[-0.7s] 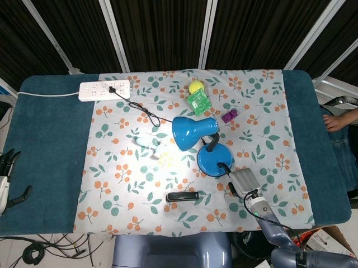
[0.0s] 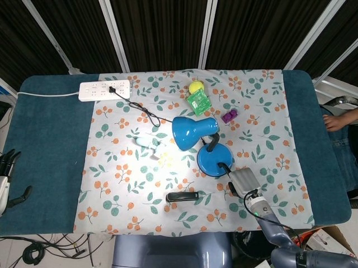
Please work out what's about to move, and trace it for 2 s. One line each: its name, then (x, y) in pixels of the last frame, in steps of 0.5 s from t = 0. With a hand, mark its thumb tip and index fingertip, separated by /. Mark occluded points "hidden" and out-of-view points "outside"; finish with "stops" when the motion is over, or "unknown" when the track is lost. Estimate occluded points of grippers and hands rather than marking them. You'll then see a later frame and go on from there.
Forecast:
right robot hand: (230, 183)/(219, 164) (230, 184)/(219, 164) (229, 184)/(219, 164) (229, 182)/(219, 162) (232, 175)/(223, 154)

